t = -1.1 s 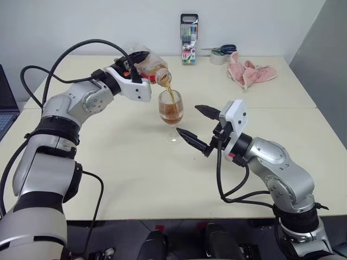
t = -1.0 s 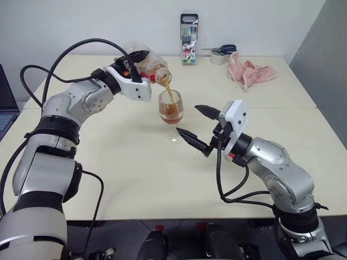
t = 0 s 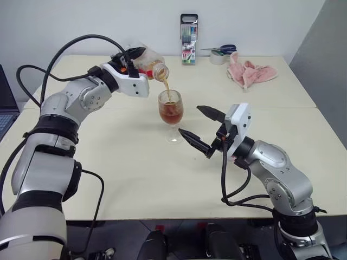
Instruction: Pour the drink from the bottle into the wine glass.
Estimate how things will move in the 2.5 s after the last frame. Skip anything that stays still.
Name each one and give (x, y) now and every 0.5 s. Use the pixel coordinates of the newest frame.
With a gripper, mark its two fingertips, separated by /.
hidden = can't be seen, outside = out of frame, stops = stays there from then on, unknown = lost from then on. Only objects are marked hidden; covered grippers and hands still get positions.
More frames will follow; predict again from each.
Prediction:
clear plastic drink bottle: (142, 59) (133, 66) (113, 100) (109, 110) (109, 113) (108, 114)
left gripper: (146, 48)/(137, 68) (139, 67)/(124, 66) (122, 102)/(102, 98) (119, 118)/(97, 114) (119, 129)/(96, 123) (119, 137)/(94, 132)
right gripper: (197, 107)/(178, 128) (190, 109)/(173, 133) (180, 119)/(168, 147) (187, 125)/(174, 150) (198, 131)/(182, 152) (213, 138)/(195, 152)

